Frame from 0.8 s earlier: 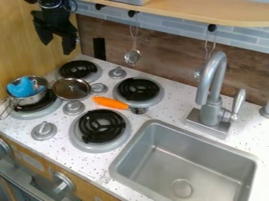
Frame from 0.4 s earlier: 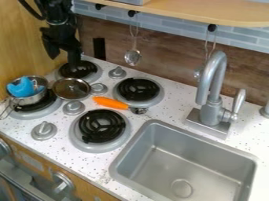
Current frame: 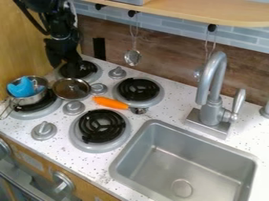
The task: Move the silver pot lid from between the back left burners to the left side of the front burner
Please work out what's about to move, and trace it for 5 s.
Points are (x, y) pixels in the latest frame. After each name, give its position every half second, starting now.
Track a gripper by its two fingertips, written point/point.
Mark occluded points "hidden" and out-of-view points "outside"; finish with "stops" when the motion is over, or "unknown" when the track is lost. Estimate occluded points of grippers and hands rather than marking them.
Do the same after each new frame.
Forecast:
silver pot lid: (71, 89) (71, 89) (71, 89) (70, 89) (68, 88) (69, 89) (74, 74) (71, 91) (68, 106) (65, 115) (62, 120)
black robot gripper: (55, 68)/(73, 79) (57, 73)/(75, 83) (59, 77)/(77, 86) (60, 81)/(77, 89) (62, 84)/(71, 88) (65, 86)/(71, 89) (72, 72)/(77, 75) (69, 91)/(74, 93) (66, 107)/(72, 109) (63, 117)/(69, 119) (60, 122)/(66, 124)

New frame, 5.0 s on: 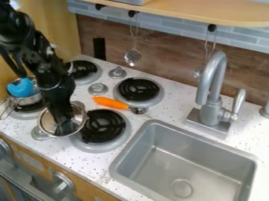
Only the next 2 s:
black robot gripper: (60, 122)/(66, 124) (58, 125)/(65, 127) (53, 122)/(66, 128) (53, 116)/(70, 127) (60, 98)/(79, 112)

